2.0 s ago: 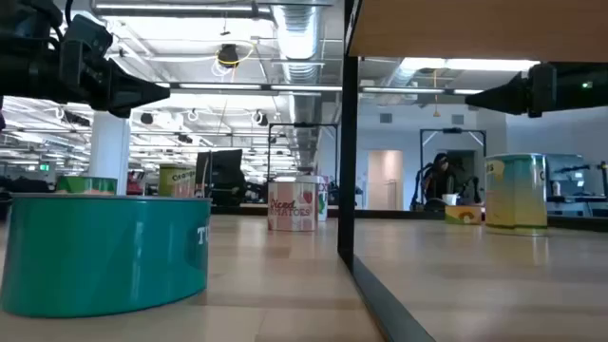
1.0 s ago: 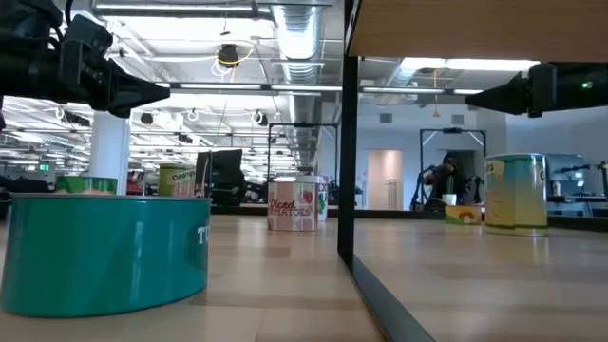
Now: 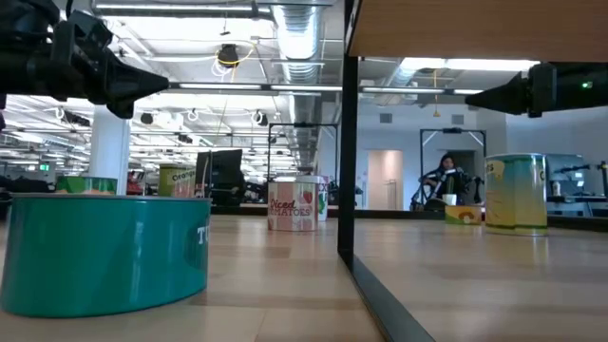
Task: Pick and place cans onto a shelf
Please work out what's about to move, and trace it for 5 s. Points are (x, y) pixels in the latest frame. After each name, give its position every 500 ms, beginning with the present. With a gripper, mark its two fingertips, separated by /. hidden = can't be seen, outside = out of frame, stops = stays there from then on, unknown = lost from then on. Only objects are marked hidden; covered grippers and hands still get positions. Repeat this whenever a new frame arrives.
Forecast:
green oranges can: (178, 195) (178, 195) (178, 195) (179, 195) (180, 195) (190, 179) (209, 154) (256, 95) (311, 24) hidden hidden
robot's left gripper: (168, 86)/(168, 86) (193, 103)/(193, 103) (195, 134)/(195, 134) (185, 165)/(188, 168) (184, 170)/(184, 171) (184, 149)/(184, 149) (197, 131)/(197, 131) (234, 79)/(234, 79) outside outside outside

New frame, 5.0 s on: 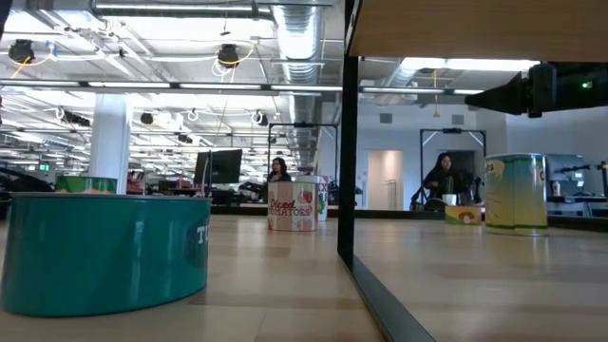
robot's left gripper: outside outside outside outside outside outside (215, 26)/(215, 25) (221, 40)/(221, 39) (222, 57)/(222, 57) stops
robot's right gripper: (464, 104)/(464, 104) (464, 104)/(464, 104) (464, 104)/(464, 104) (464, 104)/(464, 104) (464, 104)/(464, 104) (464, 91)/(464, 91) (467, 40)/(467, 41) outside outside outside outside

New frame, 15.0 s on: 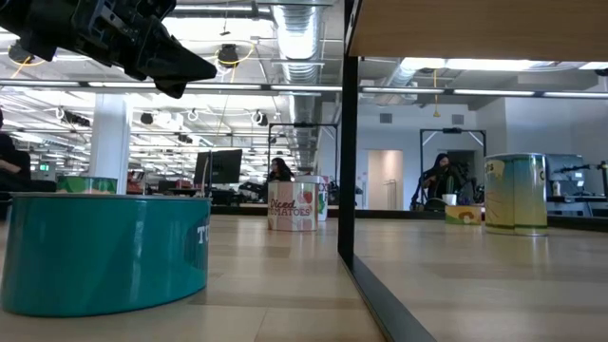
robot's left gripper: (215, 73)/(215, 73) (215, 73)/(215, 73) (216, 74)/(216, 73) (216, 74)/(216, 73) (217, 75)/(217, 75) (218, 76)/(217, 76) (219, 78)/(219, 77) (219, 78)/(219, 77) (221, 81)/(221, 81) (247, 95)/(247, 95) (256, 125)/(256, 125)
robot's right gripper: outside outside outside outside outside outside outside outside outside (392, 16)/(391, 16) (359, 114)/(359, 115)

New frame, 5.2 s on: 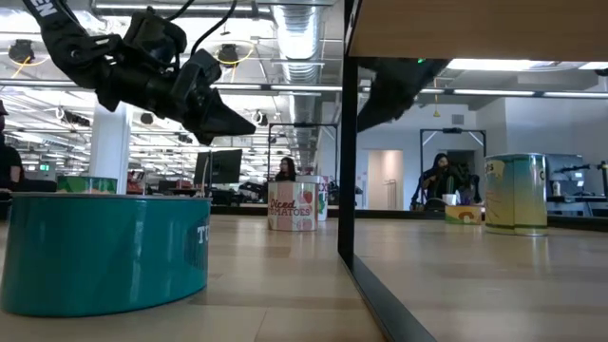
mixed fruit can: (312, 199) (312, 199) (312, 199) (313, 199) (314, 199) (286, 192) (243, 128) (225, 151) (220, 174) (219, 189) (219, 190)
robot's left gripper: (254, 129)/(254, 129) (252, 135)/(252, 135) (267, 134)/(267, 134) (300, 157)/(299, 158) (306, 179)/(304, 183) (281, 170)/(281, 170) (233, 98)/(233, 98) (211, 116)/(211, 116) (223, 133)/(222, 132) (223, 80)/(216, 75) (189, 81)/(189, 81)
robot's right gripper: (348, 134)/(348, 134) (314, 160)/(318, 160) (326, 118)/(326, 118) (319, 109)/(319, 110) (323, 97)/(323, 98) (334, 85)/(334, 85) (342, 72)/(341, 72) (324, 87)/(324, 87) (309, 92)/(309, 92) (307, 88)/(306, 88) (261, 93)/(260, 95)

